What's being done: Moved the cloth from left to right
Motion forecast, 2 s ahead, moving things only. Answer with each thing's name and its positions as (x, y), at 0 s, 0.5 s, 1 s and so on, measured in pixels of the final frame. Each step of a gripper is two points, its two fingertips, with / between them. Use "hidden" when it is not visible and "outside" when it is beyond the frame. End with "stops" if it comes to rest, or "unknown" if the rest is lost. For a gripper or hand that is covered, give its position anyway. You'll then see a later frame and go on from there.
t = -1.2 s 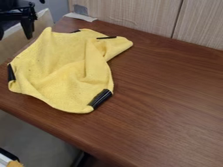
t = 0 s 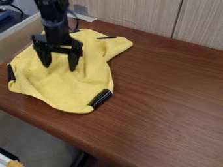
yellow cloth with black tape: (67, 69) (70, 70) (86, 75) (102, 80) (117, 85)
black robot gripper: (47, 67)/(72, 71) (51, 71)/(76, 74) (69, 73)/(94, 77) (86, 75)/(111, 81) (103, 77)/(129, 84)

